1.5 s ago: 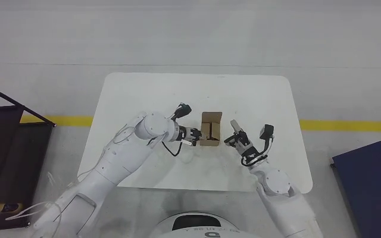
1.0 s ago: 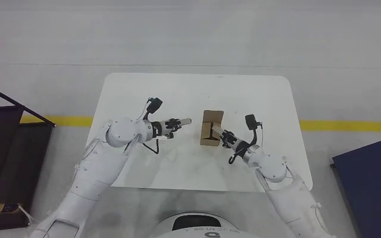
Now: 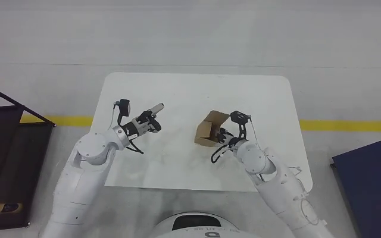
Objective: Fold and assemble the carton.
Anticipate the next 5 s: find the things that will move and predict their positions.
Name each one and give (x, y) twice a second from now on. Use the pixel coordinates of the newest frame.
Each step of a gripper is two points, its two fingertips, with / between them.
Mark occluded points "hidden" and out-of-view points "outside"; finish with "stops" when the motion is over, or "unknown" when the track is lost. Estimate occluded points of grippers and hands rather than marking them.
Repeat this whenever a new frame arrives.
small brown cardboard carton: (210, 130) (212, 131) (214, 133) (216, 134) (216, 134) (216, 135) (214, 139) (211, 145) (208, 150) (207, 151) (204, 150)
left gripper: (163, 105)/(160, 129) (167, 108)/(163, 132) (171, 112)/(166, 135) (177, 114)/(170, 136) (195, 112)/(182, 131) (212, 113)/(194, 129) (212, 122)/(194, 138) (205, 132)/(188, 147) (200, 136)/(183, 147) (195, 141)/(177, 151) (193, 149)/(179, 153)
right gripper: (214, 129)/(215, 137) (217, 127)/(220, 137) (221, 126)/(225, 136) (223, 127)/(228, 139) (219, 138)/(220, 154) (217, 144)/(214, 163) (224, 135)/(218, 155) (230, 129)/(222, 150) (229, 125)/(221, 145) (226, 128)/(219, 150) (217, 132)/(213, 155)

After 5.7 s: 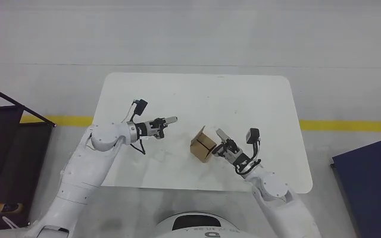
left gripper: (177, 118)/(164, 135) (182, 124)/(167, 136) (199, 137)/(187, 142) (203, 141)/(191, 143) (204, 143)/(192, 144) (204, 145)/(192, 145) (205, 145)/(192, 145) (205, 145)/(192, 145) (205, 142)/(191, 142) (204, 137)/(190, 138) (202, 133)/(189, 136)
right gripper: (217, 130)/(213, 152) (217, 130)/(213, 152) (215, 132)/(211, 154) (215, 134)/(210, 156) (216, 136)/(211, 158) (216, 137)/(210, 159) (213, 136)/(209, 158) stops

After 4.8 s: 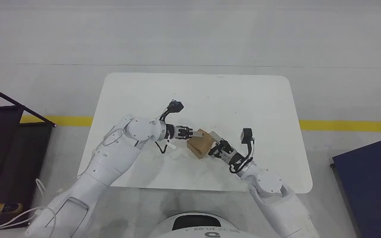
left gripper: (203, 134)/(190, 136) (200, 131)/(187, 137) (196, 128)/(185, 137) (199, 127)/(187, 137) (205, 128)/(192, 136) (208, 126)/(195, 134) (207, 122)/(195, 131) (212, 125)/(198, 132) (214, 127)/(199, 134) (214, 129)/(199, 136) (211, 126)/(199, 136)
right gripper: (211, 132)/(209, 154) (211, 137)/(209, 155) (211, 142)/(209, 156) (211, 143)/(209, 155) (208, 143)/(207, 154) (209, 143)/(208, 154) (216, 142)/(216, 153) (208, 151)/(212, 162) (203, 152)/(209, 163) (199, 149)/(206, 159) (204, 140)/(210, 151)

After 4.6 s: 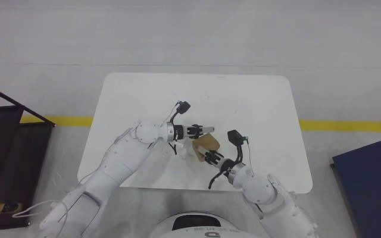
small brown cardboard carton: (206, 147) (206, 148) (206, 148) (206, 148) (205, 148) (205, 148) (205, 147) (205, 142) (203, 142) stops
left gripper: (214, 129)/(199, 136) (210, 125)/(199, 136) (208, 123)/(199, 135) (207, 123)/(199, 136) (206, 124)/(198, 136) (207, 123)/(199, 136) (207, 123)/(199, 135) (205, 121)/(196, 134) (203, 120)/(195, 133) (201, 121)/(193, 134) (200, 124)/(191, 135)
right gripper: (198, 148)/(205, 158) (206, 138)/(211, 149) (209, 134)/(214, 145) (207, 139)/(213, 150) (205, 144)/(211, 155) (203, 145)/(209, 156) (204, 143)/(208, 153) (209, 140)/(207, 149) (208, 140)/(206, 149) (203, 139)/(205, 147) (201, 138)/(202, 146)

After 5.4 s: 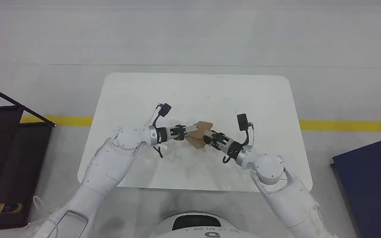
left gripper: (198, 127)/(186, 136) (183, 122)/(171, 130) (185, 119)/(173, 127) (196, 121)/(184, 127) (199, 124)/(189, 128) (201, 124)/(189, 128) (202, 124)/(190, 129) (203, 127)/(191, 131) stops
right gripper: (205, 131)/(204, 140) (214, 127)/(211, 142) (213, 127)/(208, 143) (209, 129)/(205, 142) (210, 130)/(207, 141) (208, 131)/(206, 142) stops

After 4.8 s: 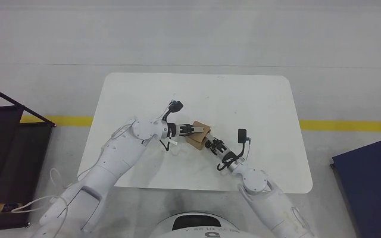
left gripper: (204, 129)/(191, 132) (204, 130)/(192, 133) (204, 130)/(192, 133) (204, 131)/(192, 134) (204, 131)/(192, 134) (204, 131)/(192, 134) (204, 130)/(192, 134) (196, 119)/(185, 128) (173, 108)/(166, 120) (157, 107)/(151, 120) (157, 107)/(151, 120)
right gripper: (207, 134)/(205, 145) (208, 133)/(207, 145) (209, 132)/(208, 144) (211, 131)/(209, 143) (211, 132)/(209, 143) (209, 133)/(208, 143) (211, 131)/(209, 140) (214, 123)/(212, 131) (204, 127)/(202, 134) stops

